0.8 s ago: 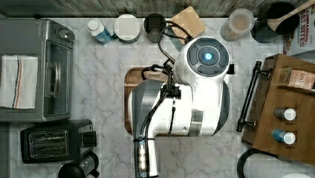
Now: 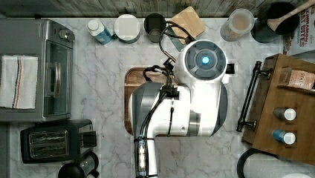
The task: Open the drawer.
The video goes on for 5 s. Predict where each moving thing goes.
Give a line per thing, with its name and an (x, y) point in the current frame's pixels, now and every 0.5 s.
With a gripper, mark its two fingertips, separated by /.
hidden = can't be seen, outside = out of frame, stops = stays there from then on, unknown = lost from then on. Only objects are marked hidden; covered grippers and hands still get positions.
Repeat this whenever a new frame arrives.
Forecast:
gripper: (193, 87)/(174, 69) (198, 85)/(177, 71) (210, 87)/(188, 78) (241, 92)/(221, 81) (266, 101)/(245, 89) (267, 93)/(245, 84) (259, 89)/(238, 81) (261, 90)/(240, 85) (258, 88)/(237, 82) (256, 88)/(236, 82) (254, 89)/(235, 82)

